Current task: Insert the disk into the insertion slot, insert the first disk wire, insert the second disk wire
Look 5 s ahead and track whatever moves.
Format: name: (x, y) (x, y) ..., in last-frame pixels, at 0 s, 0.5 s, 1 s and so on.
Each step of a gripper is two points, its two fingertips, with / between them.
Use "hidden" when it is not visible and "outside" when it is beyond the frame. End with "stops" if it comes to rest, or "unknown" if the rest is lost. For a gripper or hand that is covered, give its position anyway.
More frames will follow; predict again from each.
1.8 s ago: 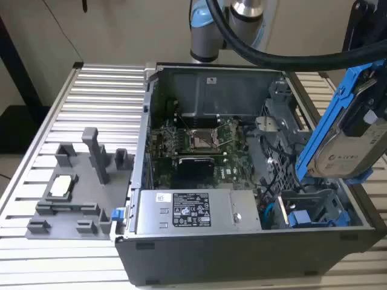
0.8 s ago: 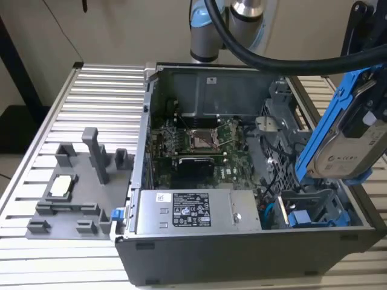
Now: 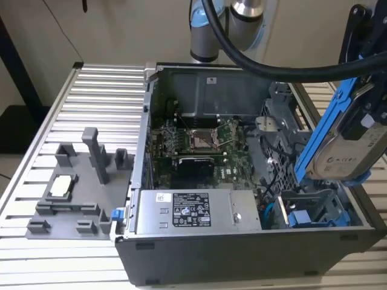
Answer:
hard disk in blue caddy: (350, 129) (349, 131) (347, 134) (346, 137) (344, 142) (342, 147) (340, 151) (338, 156) (336, 159) (335, 162) (334, 164)
black two-finger gripper: (350, 137)/(345, 129) (349, 139)/(343, 131) (347, 142)/(342, 134) (344, 146)/(339, 138) (342, 151)/(337, 142) (340, 155)/(335, 147) (337, 160)/(332, 152) (334, 165)/(330, 156) (332, 168)/(327, 160) (331, 170)/(326, 162) (329, 173)/(325, 164)

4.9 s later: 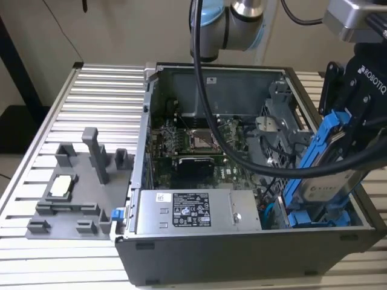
hard disk in blue caddy: (334, 164) (333, 165) (332, 167) (331, 169) (329, 172) (326, 176) (322, 182) (316, 193) (311, 204) (305, 215) (302, 219)
black two-finger gripper: (330, 172)/(325, 164) (328, 174)/(324, 165) (327, 175)/(323, 167) (326, 177)/(322, 169) (323, 180)/(319, 172) (320, 183)/(316, 175) (317, 187)/(313, 177) (316, 189)/(310, 175) (315, 192)/(307, 174) (314, 195)/(304, 172) (316, 191)/(304, 167)

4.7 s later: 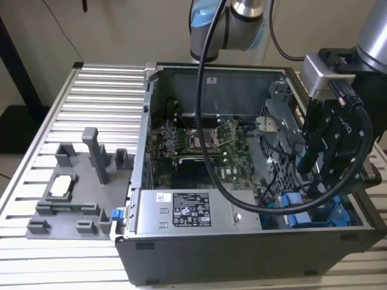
black two-finger gripper: (313, 196)/(302, 171) (318, 188)/(304, 164) (323, 180)/(307, 157) (328, 173)/(309, 151) (330, 170)/(314, 150) (334, 170)/(319, 148) (336, 169)/(323, 145) (337, 167)/(323, 141) (337, 167)/(323, 141) (336, 165)/(324, 144) (334, 162)/(326, 148)

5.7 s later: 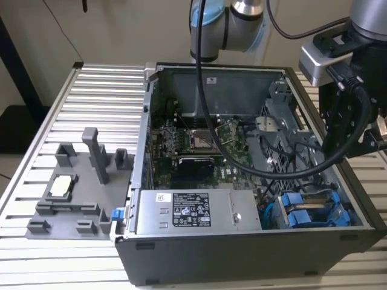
black two-finger gripper: (332, 161)/(328, 153) (331, 161)/(329, 155) (331, 161)/(329, 156) (331, 161)/(329, 156) (331, 163)/(329, 158) (330, 166)/(328, 161) (330, 167)/(327, 163) (329, 168)/(327, 164) (329, 170)/(326, 165) (328, 172)/(325, 168) (327, 175)/(324, 170)

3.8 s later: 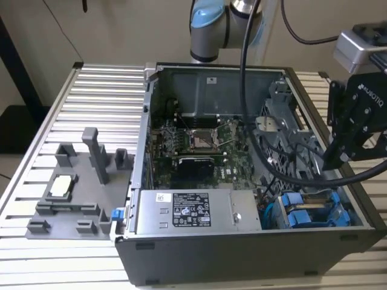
black disk wire: (306, 152) (306, 153) (305, 154) (305, 156) (305, 157) (305, 158) (305, 159) (305, 161) stops
black two-finger gripper: (329, 169)/(327, 164) (328, 171)/(326, 167) (327, 174)/(325, 169) (326, 176)/(324, 171) (325, 179)/(323, 174) (324, 181)/(322, 176) (323, 183)/(320, 179) (322, 186)/(319, 181) (321, 188)/(318, 183) stops

